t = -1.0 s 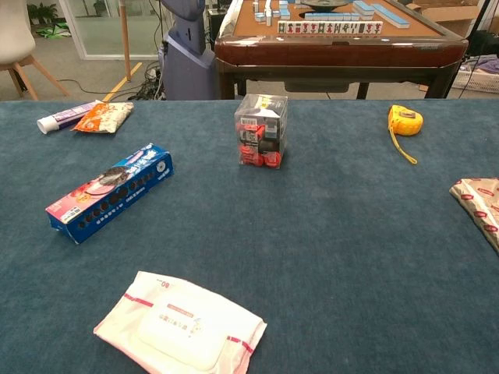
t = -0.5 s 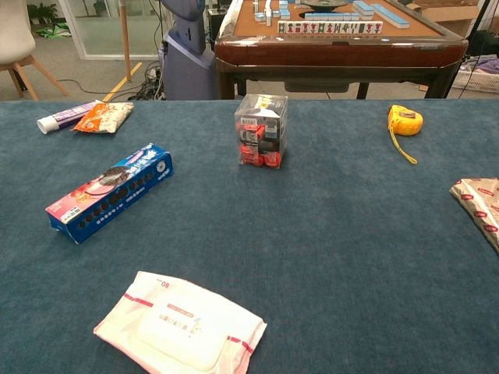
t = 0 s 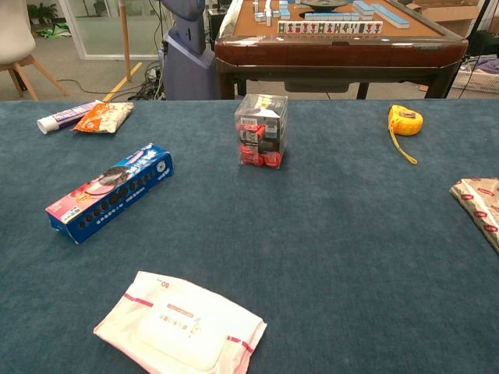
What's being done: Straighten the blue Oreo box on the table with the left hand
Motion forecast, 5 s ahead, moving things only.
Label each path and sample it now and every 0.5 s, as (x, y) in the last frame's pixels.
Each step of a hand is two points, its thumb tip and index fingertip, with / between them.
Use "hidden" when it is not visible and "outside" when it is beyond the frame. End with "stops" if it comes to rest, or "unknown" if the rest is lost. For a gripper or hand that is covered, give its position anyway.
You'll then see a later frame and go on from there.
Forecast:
blue and pink Oreo box: (111, 193) (111, 193) (111, 193) (111, 193) (112, 194) (120, 198) (136, 204) (154, 213) (172, 218) (189, 225) (206, 229)
left robot hand: outside (7, 194)/(38, 137) (48, 210)/(74, 159) (68, 214)/(91, 168) (82, 217)/(106, 174) (93, 226)/(120, 184) (105, 235)/(136, 189) (119, 247)/(150, 200) (137, 256)/(169, 208) (148, 263)/(184, 215) (154, 267)/(192, 216)

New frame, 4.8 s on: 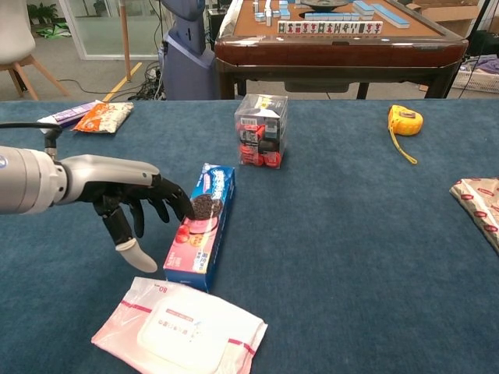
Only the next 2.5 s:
blue and pink Oreo box: (200, 228) (215, 229) (221, 229) stops
left robot hand: (155, 269)/(193, 217) (152, 265)/(192, 214) (103, 230)/(142, 170) outside outside outside

